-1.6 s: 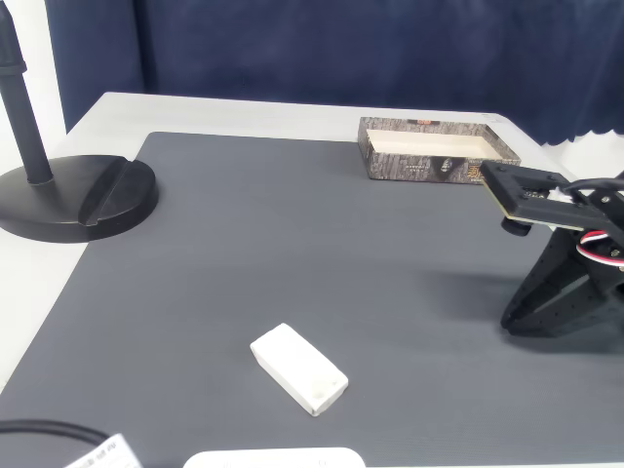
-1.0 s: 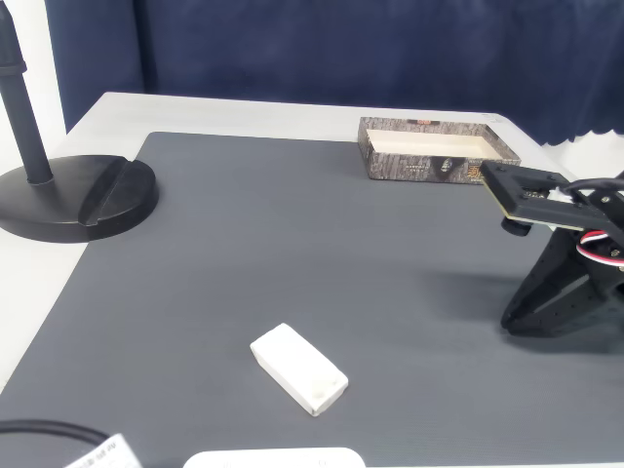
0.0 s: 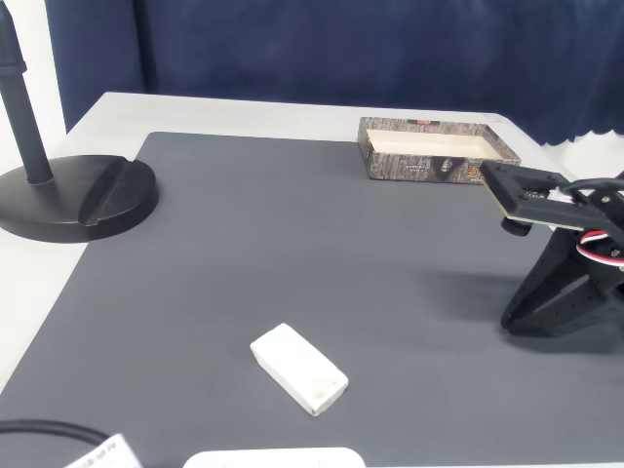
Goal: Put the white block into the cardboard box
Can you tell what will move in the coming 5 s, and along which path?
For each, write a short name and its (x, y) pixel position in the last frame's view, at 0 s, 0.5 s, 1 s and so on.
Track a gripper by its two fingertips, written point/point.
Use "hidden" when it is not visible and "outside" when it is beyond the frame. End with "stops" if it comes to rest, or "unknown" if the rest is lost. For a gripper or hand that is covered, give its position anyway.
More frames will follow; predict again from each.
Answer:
black robot gripper: (504, 323)/(511, 331) (503, 323)/(510, 331) (503, 323)/(509, 331) (487, 319)/(493, 327) (448, 308)/(454, 317) (409, 298)/(415, 306) (375, 302)/(381, 310) (343, 315)/(351, 323) (311, 329)/(320, 335) (313, 330)/(321, 336) (316, 331)/(322, 337)

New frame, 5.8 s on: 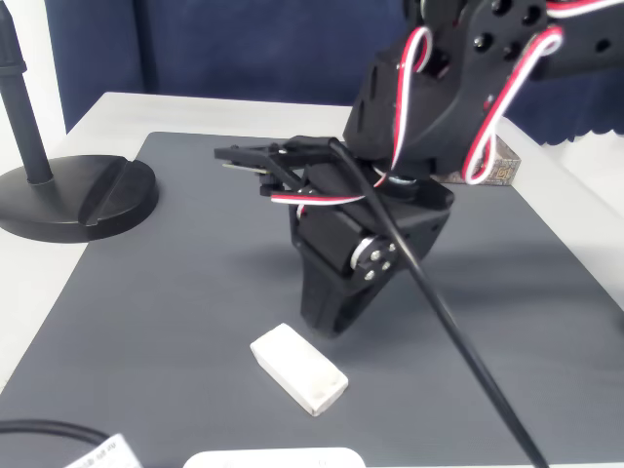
black robot gripper: (331, 332)/(321, 331) (321, 331)/(311, 331) (312, 331)/(301, 331) (302, 330)/(292, 331) (304, 329)/(280, 336) (318, 323)/(276, 344) (329, 320)/(280, 350) (332, 321)/(284, 355) (334, 324)/(280, 365) (336, 328)/(277, 374) (336, 333)/(273, 383)

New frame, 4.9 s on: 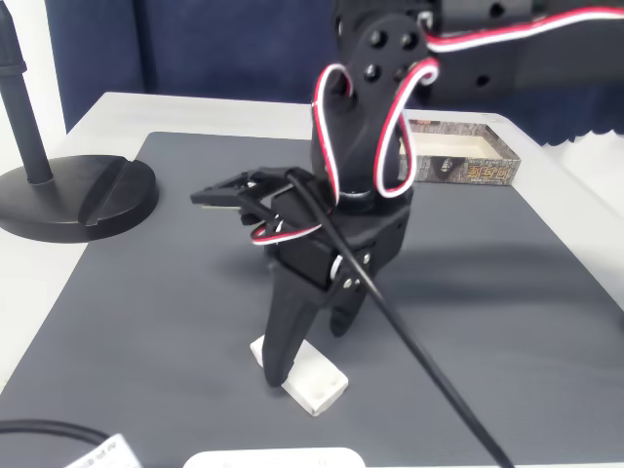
white block: (299, 370) (299, 370) (299, 370) (299, 370) (300, 370) (300, 370) (327, 358) (361, 344) (389, 280) (414, 211) (431, 168)
black robot gripper: (337, 331)/(274, 382) (329, 339)/(270, 388) (321, 346)/(266, 393) (316, 350)/(266, 395) (315, 352)/(273, 392) (314, 353)/(279, 388) (340, 341)/(307, 373) (373, 326)/(340, 356) (400, 264)/(370, 290) (424, 197)/(397, 218) (440, 155)/(415, 173)

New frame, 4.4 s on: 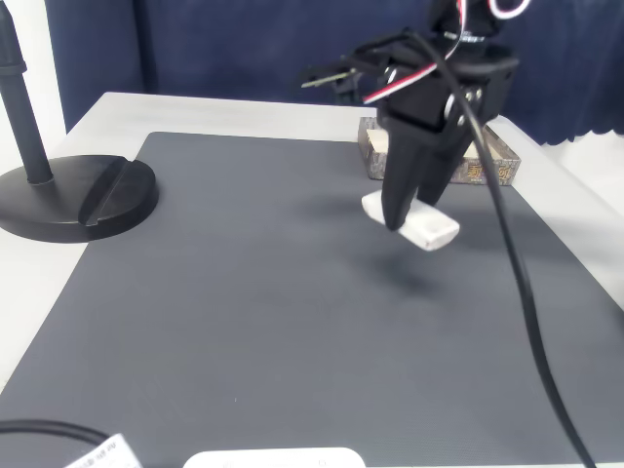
white block: (410, 219) (427, 176) (444, 133) (452, 110) (448, 118) (444, 117) (440, 116) (440, 112) (441, 106) (437, 112) (430, 126)
black robot gripper: (421, 206)/(393, 227) (437, 163)/(412, 182) (453, 121)/(430, 137) (460, 99)/(440, 114) (454, 108)/(435, 123) (449, 107)/(433, 122) (444, 107)/(431, 122) (443, 104)/(434, 120) (444, 99)/(442, 116) (438, 106)/(440, 123) (428, 119)/(432, 137)

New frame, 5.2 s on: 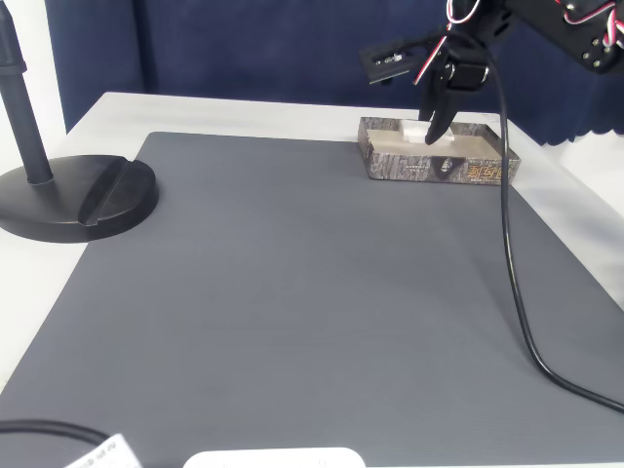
white block: (427, 132) (424, 139) (421, 145) (420, 149) (419, 153) stops
black robot gripper: (424, 125)/(429, 142) (421, 132)/(426, 149) (419, 136)/(425, 154) (418, 139)/(427, 157) (416, 141)/(428, 160) (421, 122)/(428, 139) (424, 110)/(426, 122) (422, 112)/(424, 120) (432, 155)/(435, 163) (451, 228)/(456, 236) (465, 273)/(472, 282)

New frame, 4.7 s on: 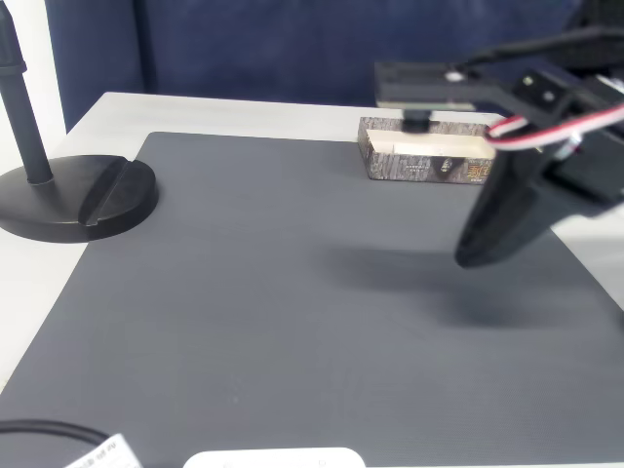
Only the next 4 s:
black robot gripper: (458, 256)/(464, 265) (470, 285)/(477, 293) (482, 313)/(489, 322) (486, 312)/(494, 321) stops

